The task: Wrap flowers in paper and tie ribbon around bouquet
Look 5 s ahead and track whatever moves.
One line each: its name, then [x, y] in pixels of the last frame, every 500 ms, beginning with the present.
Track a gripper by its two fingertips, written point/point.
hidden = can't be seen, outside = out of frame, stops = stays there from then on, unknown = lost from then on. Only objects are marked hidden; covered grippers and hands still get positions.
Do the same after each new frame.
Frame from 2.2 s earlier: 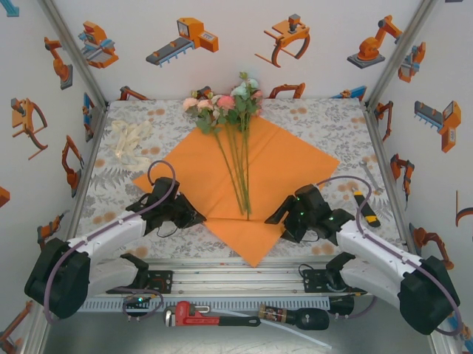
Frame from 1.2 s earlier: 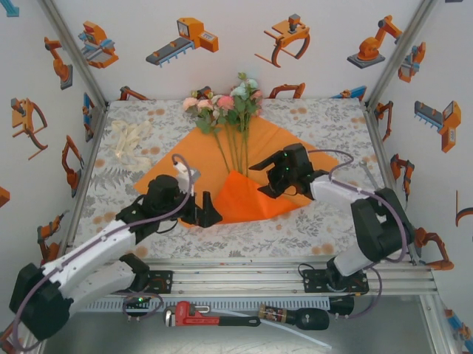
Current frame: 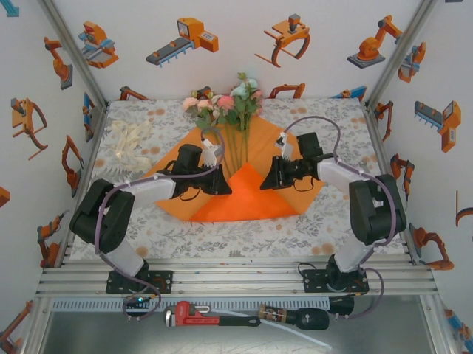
robot's left gripper: [229, 180]/[232, 180] [213, 190]/[224, 193] [212, 200]/[213, 200] [211, 199]/[213, 199] [202, 195]/[212, 195] [215, 196]/[223, 198] [226, 204]/[234, 206] [224, 200]/[232, 201] [218, 197]/[225, 198] [204, 201]/[213, 202] [181, 208]/[191, 206]
robot's right gripper: [261, 177]/[264, 178] [266, 173]/[266, 173] [269, 189]/[272, 190] [272, 188]/[274, 188] [281, 174]/[292, 176] [243, 196]/[252, 195] [246, 195]/[255, 193] [242, 204]/[251, 201] [258, 204]/[271, 201] [280, 203]/[293, 203] [280, 203]/[293, 204]

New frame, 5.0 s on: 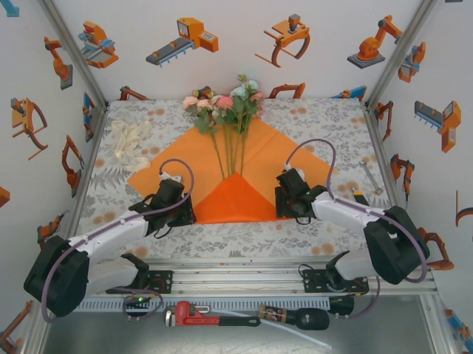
orange wrapping paper: [233, 173] [233, 173] [234, 173] [235, 173] [236, 173] [240, 173] [243, 173] [249, 170] [254, 169] stops
robot's left gripper: [181, 208]/[191, 206] [155, 189]/[164, 182] [119, 188]/[129, 176] [140, 178]/[145, 168] [162, 172]/[164, 169] [168, 163]/[168, 163] [170, 160]/[170, 160] [178, 144]/[178, 144] [186, 142]/[186, 142] [195, 136]/[195, 136] [202, 135]/[205, 124]
robot's right gripper: [280, 203]/[293, 204] [255, 178]/[270, 174] [234, 184]/[250, 177] [233, 181]/[248, 176] [234, 179]/[249, 175] [232, 175]/[243, 171] [219, 201]/[221, 200] [218, 200]/[220, 199] [225, 183]/[231, 181] [210, 195]/[223, 191] [219, 193]/[220, 193]

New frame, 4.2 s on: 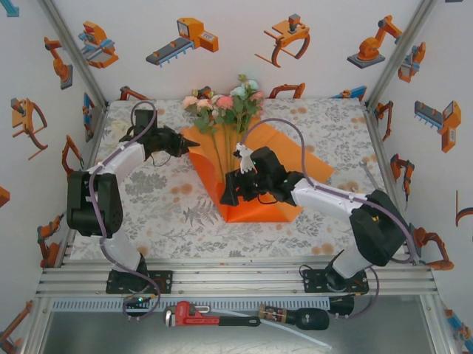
robot's left gripper: [190, 141]/[190, 141] [200, 135]/[201, 135] [186, 127]/[190, 112] [185, 147]/[190, 141] [196, 149]/[200, 144] [199, 149]/[205, 143] [175, 132]/[181, 125] [195, 141]/[199, 137] [186, 135]/[191, 129] [181, 123]/[182, 122] [191, 129]/[191, 129]
robot's right gripper: [220, 189]/[234, 184] [210, 193]/[220, 192] [225, 194]/[226, 194] [228, 191]/[234, 191] [232, 182]/[243, 180] [205, 193]/[213, 190] [220, 194]/[228, 191] [215, 194]/[223, 191] [215, 187]/[223, 185] [212, 186]/[220, 184] [212, 188]/[216, 188]

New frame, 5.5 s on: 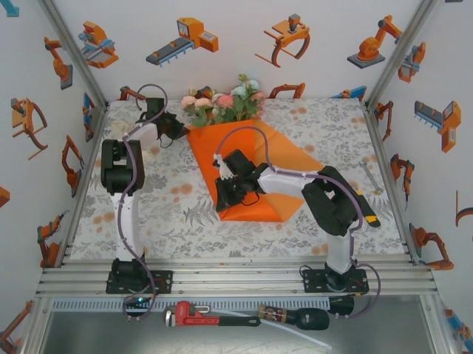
robot's left gripper: [182, 125]/[183, 124] [202, 131]/[204, 129] [206, 155]/[208, 154] [197, 145]/[199, 143] [194, 143]/[195, 142] [186, 122]/[187, 122] [190, 120]/[191, 119] [205, 163]/[205, 163] [186, 137]/[186, 137] [179, 115]/[181, 114] [229, 182]/[231, 182]
robot's right gripper: [214, 200]/[217, 199] [228, 177]/[231, 177] [231, 186]/[235, 186] [210, 176]/[214, 175] [213, 187]/[215, 187] [216, 195]/[218, 195] [221, 183]/[223, 183] [228, 187]/[229, 187] [229, 189]/[231, 189] [233, 176]/[234, 176] [285, 175]/[305, 185]

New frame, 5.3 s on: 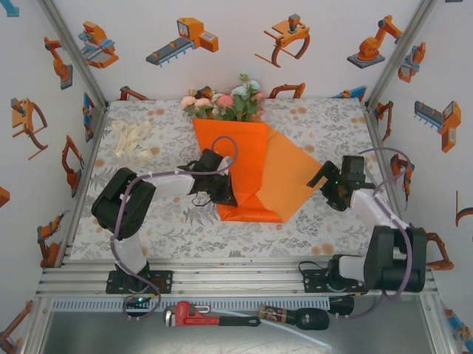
orange wrapping paper: [253, 168] [253, 168] [251, 167] [241, 169] [248, 170] stops
robot's right gripper: [317, 177]/[335, 194] [320, 161]/[334, 175] [294, 172]/[305, 186] [270, 193]/[283, 204] [275, 198]/[291, 207] [279, 200]/[293, 212] [314, 174]/[328, 190] [287, 177]/[298, 190] [267, 191]/[276, 202] [257, 199]/[265, 208] [265, 209]/[265, 210]

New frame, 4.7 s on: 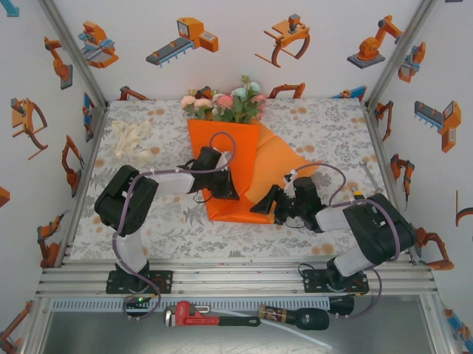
orange wrapping paper: [246, 169] [247, 169] [247, 164] [236, 159] [233, 159] stops
robot's left gripper: [237, 187]/[238, 187] [236, 184]/[237, 184] [234, 185]/[236, 185] [235, 185]/[236, 185] [235, 185]/[236, 185] [224, 181]/[226, 180] [217, 158]/[221, 152] [227, 146]/[232, 136] [229, 158]/[234, 151] [225, 158]/[225, 158] [229, 149]/[229, 149]
robot's right gripper: [257, 201]/[264, 208] [268, 207]/[268, 207] [266, 195]/[275, 198] [257, 175]/[258, 175] [228, 171]/[236, 174] [232, 178]/[237, 179] [226, 180]/[235, 182] [225, 180]/[233, 181] [222, 181]/[236, 182] [230, 173]/[243, 174] [235, 183]/[249, 184]

